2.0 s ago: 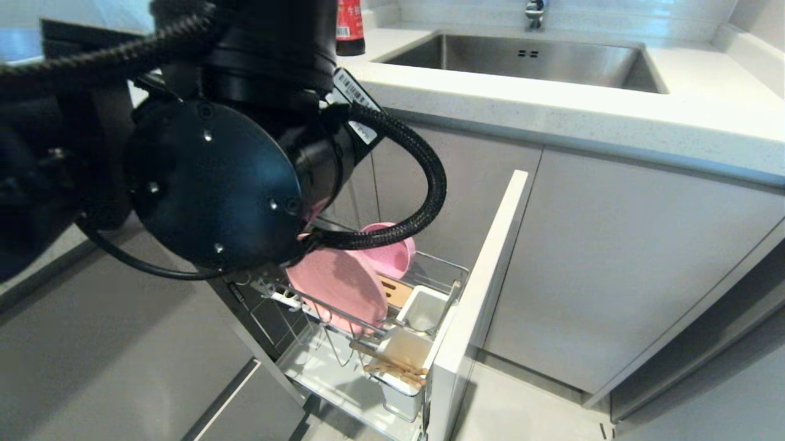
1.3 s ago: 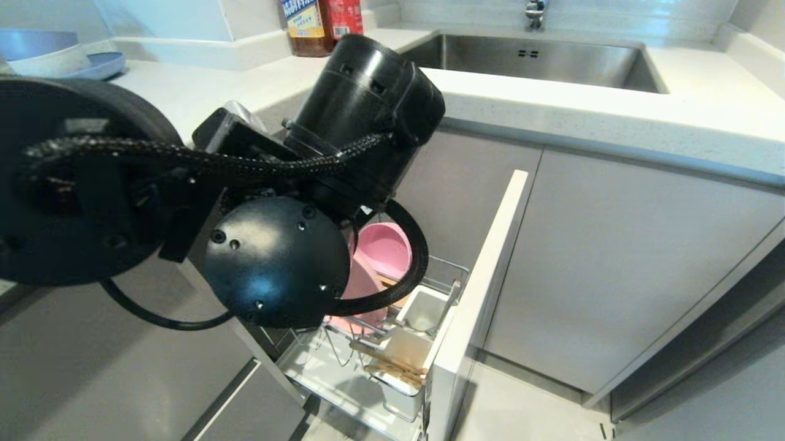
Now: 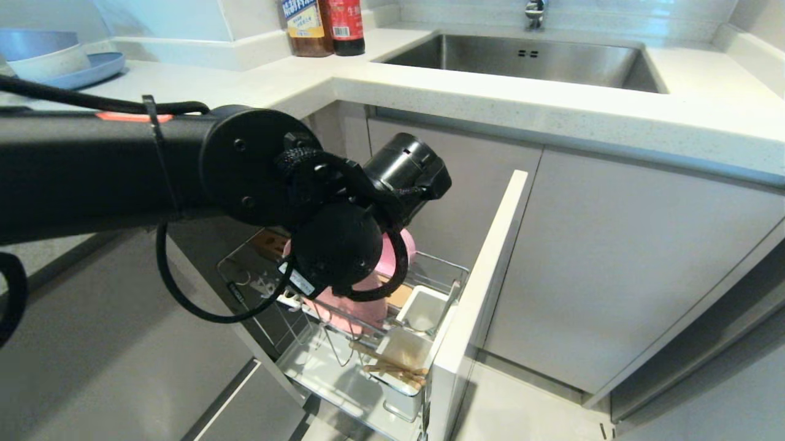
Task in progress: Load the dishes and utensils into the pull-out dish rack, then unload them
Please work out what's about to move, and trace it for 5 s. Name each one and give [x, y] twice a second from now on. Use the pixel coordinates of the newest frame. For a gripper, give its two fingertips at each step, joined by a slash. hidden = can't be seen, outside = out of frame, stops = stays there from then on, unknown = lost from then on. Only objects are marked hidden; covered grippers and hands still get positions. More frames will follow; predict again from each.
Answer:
pink plate: [335, 283] [335, 283] [335, 283] [331, 283] [333, 263] [339, 233] [308, 170] [268, 100] [228, 29] [144, 38] [61, 46]
robot's left gripper: [306, 272]/[359, 229] [318, 276]/[367, 229] [325, 275]/[363, 239] [341, 259]/[347, 253] [338, 236]/[343, 230] [347, 203]/[354, 196] [332, 141]/[343, 133] outside outside outside outside

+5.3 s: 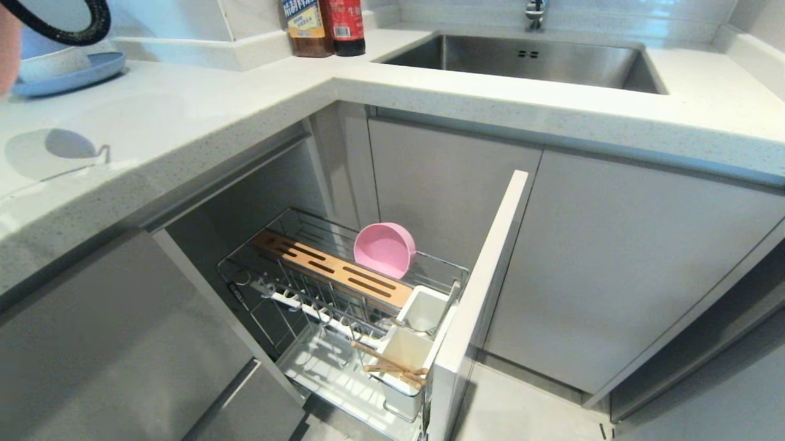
pink plate: [5, 51] hidden hidden [6, 104] [17, 129] [25, 132] [37, 142] stops
robot's left gripper: outside outside outside outside [12, 135]/[27, 144] [28, 138]/[43, 147] [0, 111]/[71, 155] [28, 41]/[136, 93] outside outside [246, 111]/[247, 110]

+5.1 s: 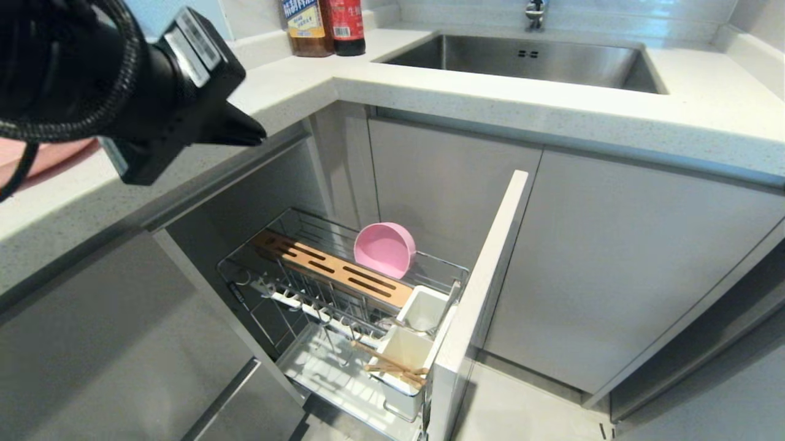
pink bowl: [384, 250] [384, 250] [384, 250] [384, 250] [384, 250] [384, 250] [384, 250] [384, 250] [384, 250] [376, 246] [373, 234]
robot's left gripper: [263, 134]/[264, 133] [348, 201]/[349, 200] [382, 236]/[384, 235] [388, 243]/[393, 239] [374, 250]/[409, 227] [381, 244]/[423, 215] [379, 245]/[422, 216] [380, 248]/[424, 220] [388, 242]/[416, 224] [402, 229]/[403, 228] [407, 215]/[409, 214]

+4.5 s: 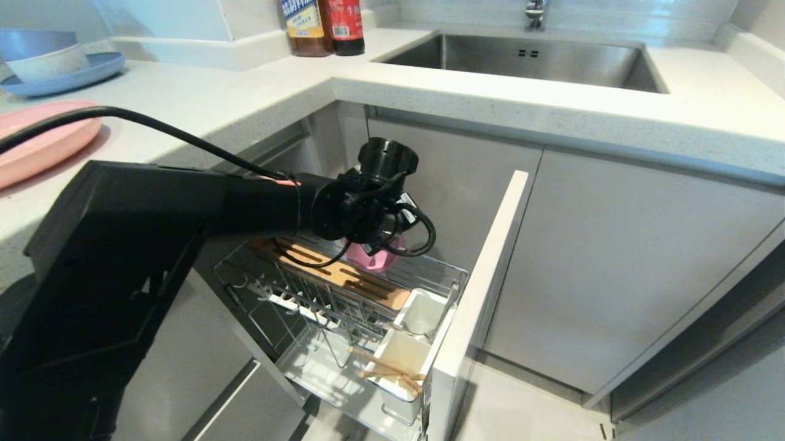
pink bowl: [375, 245] [373, 232] [381, 195] [342, 76] hidden hidden hidden hidden hidden [5, 138] [4, 139]
robot's left gripper: [402, 229]/[403, 228] [409, 212]/[410, 212] [414, 169]/[416, 168] [407, 40]/[409, 37] outside outside outside outside outside outside outside

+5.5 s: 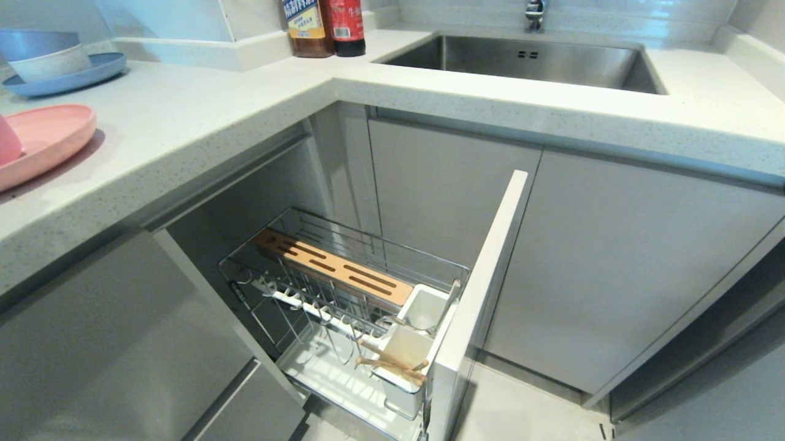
robot's left gripper: outside outside outside [263, 172]/[264, 172] [301, 249]/[303, 248] [350, 274]/[351, 274] [376, 274]/[377, 274] [380, 298]/[403, 299] [374, 310]/[424, 314] [380, 313]/[440, 315] [387, 312]/[451, 309]

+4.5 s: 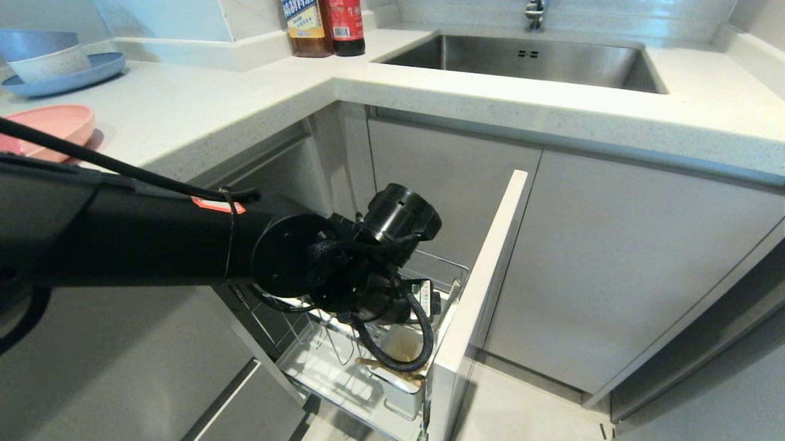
robot's left gripper: [380, 313]/[439, 315] [387, 312]/[450, 311] [388, 314]/[453, 311] [388, 317]/[454, 316] [388, 318]/[454, 317] [391, 318]/[446, 317] [417, 316]/[419, 316] [417, 316]/[418, 316] [393, 307]/[413, 309] [366, 298]/[414, 311] [366, 296]/[419, 320]

